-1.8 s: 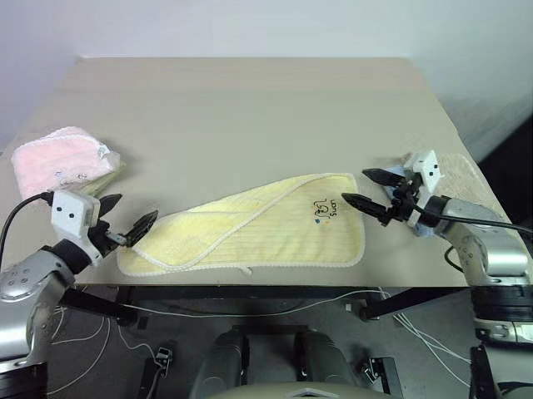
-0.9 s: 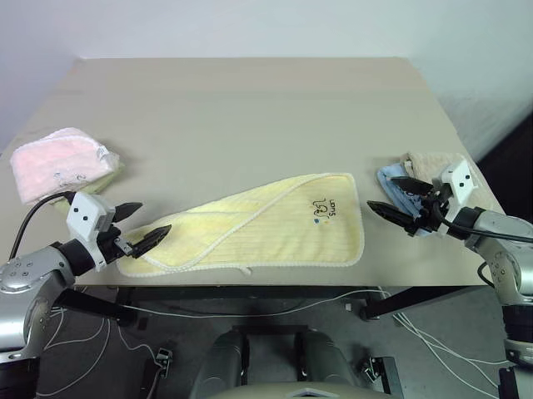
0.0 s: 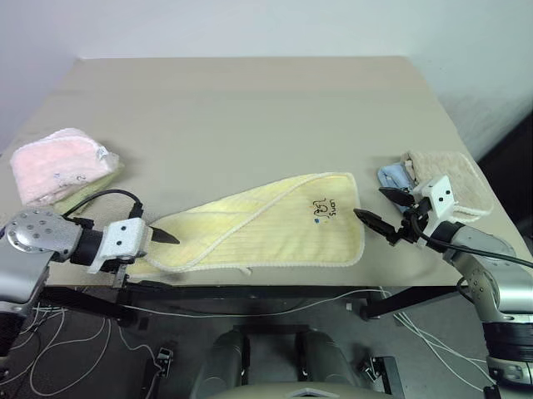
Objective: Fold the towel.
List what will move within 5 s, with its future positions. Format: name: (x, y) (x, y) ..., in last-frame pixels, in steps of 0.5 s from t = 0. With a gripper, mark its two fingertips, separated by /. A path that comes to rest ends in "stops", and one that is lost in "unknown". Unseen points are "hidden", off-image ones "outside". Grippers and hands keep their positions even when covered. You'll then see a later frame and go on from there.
yellow towel: (258, 230) (258, 230) (258, 230) (258, 230) (257, 230) (257, 230) (256, 230) (256, 230) (247, 190) (247, 140) (248, 194)
left gripper: (180, 243)/(172, 287) (181, 259)/(179, 275) (182, 262)/(181, 273) (183, 265)/(183, 270) (178, 238)/(179, 241) (165, 229)/(167, 232) (159, 235)/(161, 238) (160, 236)/(162, 239) (132, 164)/(135, 167) (111, 124)/(114, 126) (112, 214)/(116, 217)
right gripper: (379, 190)/(353, 209) (379, 188)/(353, 209) (377, 186)/(351, 207) (374, 184)/(349, 206) (369, 170)/(344, 196) (360, 158)/(340, 187) (354, 161)/(338, 182) (346, 167)/(339, 176) (362, 123)/(359, 127) (392, 89)/(389, 93) (388, 189)/(384, 194)

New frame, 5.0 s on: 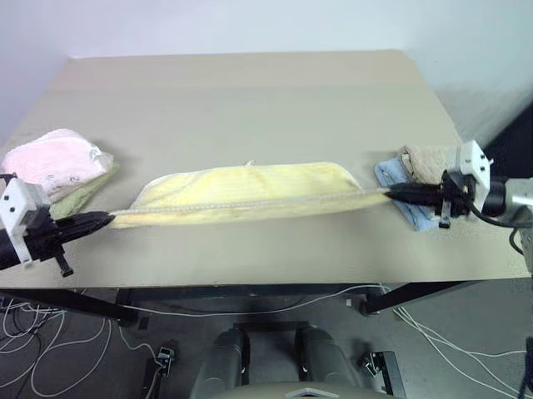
yellow towel: (248, 194) (252, 214) (253, 209) (253, 202) (252, 201) (252, 202) (252, 202) (251, 203) (251, 204) (265, 203) (290, 200)
left gripper: (112, 214)/(116, 217) (111, 243)/(115, 246) (128, 202)/(132, 205) (141, 190)/(145, 193) (136, 183)/(154, 197) (137, 186)/(164, 207) (188, 198)/(209, 225) (222, 207)/(239, 237) stops
right gripper: (388, 189)/(384, 194) (396, 227)/(394, 233) (386, 186)/(383, 190) (369, 173)/(365, 177) (372, 158)/(360, 175) (380, 157)/(360, 170) (372, 196)/(356, 188) (362, 219)/(354, 198) (358, 217)/(353, 196) (372, 208)/(369, 197) (398, 191)/(395, 186)

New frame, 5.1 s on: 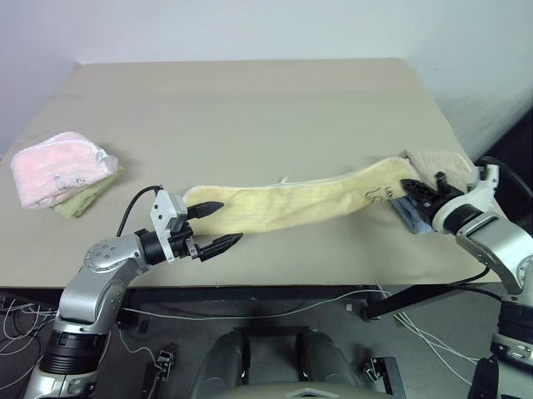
yellow towel: (295, 199) (272, 199) (260, 204) (260, 205) (260, 206) (260, 207) (260, 206) (261, 206) (252, 205) (243, 204) (230, 202)
left gripper: (224, 204)/(243, 234) (230, 204)/(248, 234) (228, 209)/(249, 238) (228, 208)/(249, 237) (215, 213)/(239, 238) (201, 220)/(228, 239) (181, 239)/(207, 234) (188, 227)/(194, 214) (176, 221)/(180, 211) (164, 215)/(167, 209) (158, 203)/(160, 199)
right gripper: (403, 185)/(401, 180) (312, 188)/(309, 185) (281, 205)/(277, 206) (290, 195)/(272, 209) (286, 196)/(274, 207) (279, 200)/(277, 204) (291, 184)/(289, 190) (289, 178)/(287, 183) (294, 178)/(293, 184) (300, 179)/(298, 184) (305, 178)/(303, 183)

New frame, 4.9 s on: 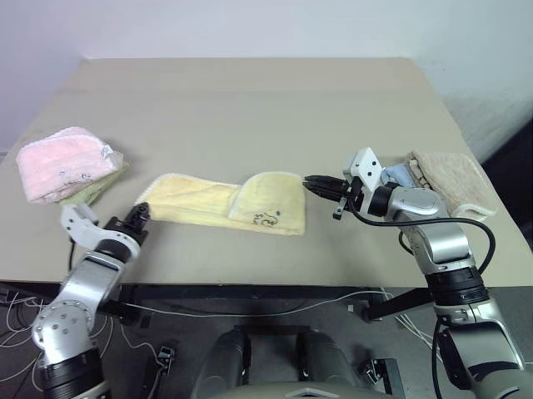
yellow towel: (227, 203) (240, 198) (251, 200) (254, 203) (253, 203) (254, 205) (253, 205) (251, 205) (249, 205) (244, 205) (266, 180)
left gripper: (146, 207)/(147, 202) (207, 189)/(210, 187) (257, 196)/(261, 196) (276, 210)/(288, 218) (246, 174)/(271, 188) (245, 194)/(255, 202) (245, 190)/(252, 196) (218, 191)/(226, 196) (202, 195)/(210, 200) (206, 196)/(214, 201) (211, 197)/(219, 202)
right gripper: (304, 178)/(302, 184) (309, 177)/(306, 183) (313, 176)/(311, 182) (316, 174)/(314, 180) (307, 169)/(305, 174) (273, 194)/(271, 197) (273, 197)/(272, 200) (280, 203)/(278, 201) (279, 209)/(276, 202) (269, 208)/(266, 204) (287, 180)/(285, 176)

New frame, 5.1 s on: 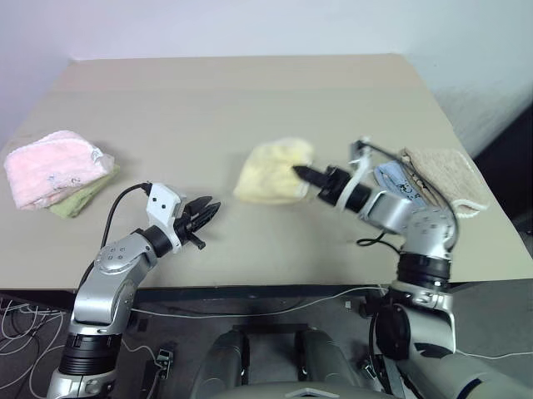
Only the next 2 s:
yellow towel: (274, 171) (461, 131) (456, 162) (455, 160) (461, 162)
left gripper: (212, 197)/(221, 203) (239, 190)/(247, 196) (243, 192)/(251, 199) (242, 194)/(250, 200) (212, 190)/(220, 195)
right gripper: (295, 170)/(292, 167) (476, 134)/(475, 128) (465, 178)/(464, 172) (498, 150)/(507, 127) (361, 151)/(327, 166)

